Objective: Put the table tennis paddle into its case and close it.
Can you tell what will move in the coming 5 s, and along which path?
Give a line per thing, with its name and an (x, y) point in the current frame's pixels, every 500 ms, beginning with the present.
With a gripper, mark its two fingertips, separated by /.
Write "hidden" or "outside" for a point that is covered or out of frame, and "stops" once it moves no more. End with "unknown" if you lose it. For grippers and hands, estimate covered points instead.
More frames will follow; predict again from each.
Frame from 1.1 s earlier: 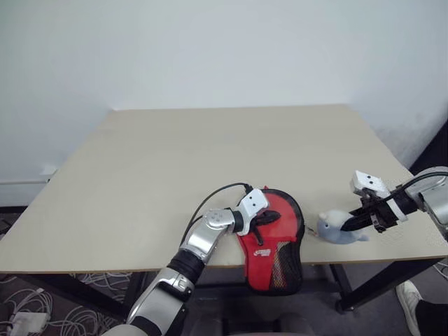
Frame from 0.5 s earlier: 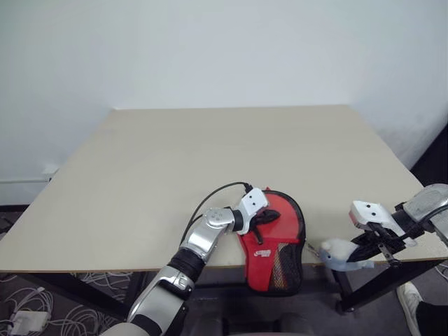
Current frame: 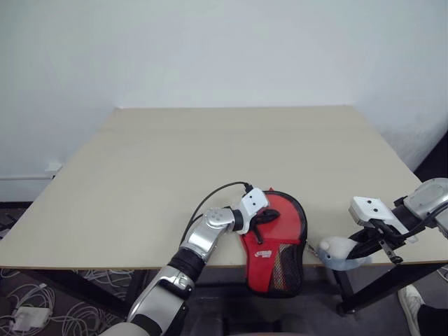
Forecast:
blue plush dolphin zipper charm: (339, 254) (326, 227) (333, 256) (340, 291) (328, 304) (310, 310) (310, 312) (297, 295) (300, 304) (307, 314) (307, 314)
left gripper: (279, 213)/(281, 216) (279, 213)/(281, 215) (280, 213)/(281, 215) (281, 213)/(282, 215) (248, 197)/(257, 203) (207, 177)/(227, 189) (139, 175)/(172, 184) (110, 184)/(148, 189) (114, 179)/(150, 185) (121, 175)/(155, 182) (122, 178)/(158, 184)
right gripper: (346, 259)/(343, 246) (329, 231)/(330, 219) (339, 262)/(336, 249) (350, 298)/(345, 282) (334, 271)/(329, 250) (310, 228)/(307, 203) (286, 190)/(291, 170) (272, 182)/(285, 165) (276, 179)/(292, 165) (279, 162)/(297, 151) (278, 154)/(297, 144)

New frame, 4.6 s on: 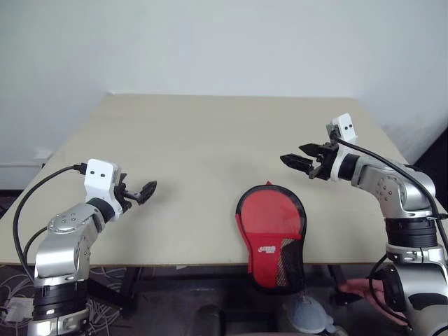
blue plush dolphin zipper charm: (309, 316) (307, 313) (290, 283) (300, 297) (308, 314) (309, 314) (302, 304) (292, 289) (297, 292) (298, 299) (292, 288)
left gripper: (122, 174)/(156, 181) (122, 179)/(158, 185) (122, 180)/(159, 186) (121, 186)/(158, 191) (121, 183)/(158, 188) (127, 179)/(163, 185) (128, 178)/(164, 184) (126, 184)/(163, 189) stops
right gripper: (280, 158)/(298, 147) (278, 153)/(296, 143) (274, 154)/(293, 145) (274, 155)/(292, 146) (272, 151)/(290, 144) (275, 150)/(293, 142) (272, 149)/(291, 142) (267, 150)/(284, 141) (265, 151)/(282, 143) stops

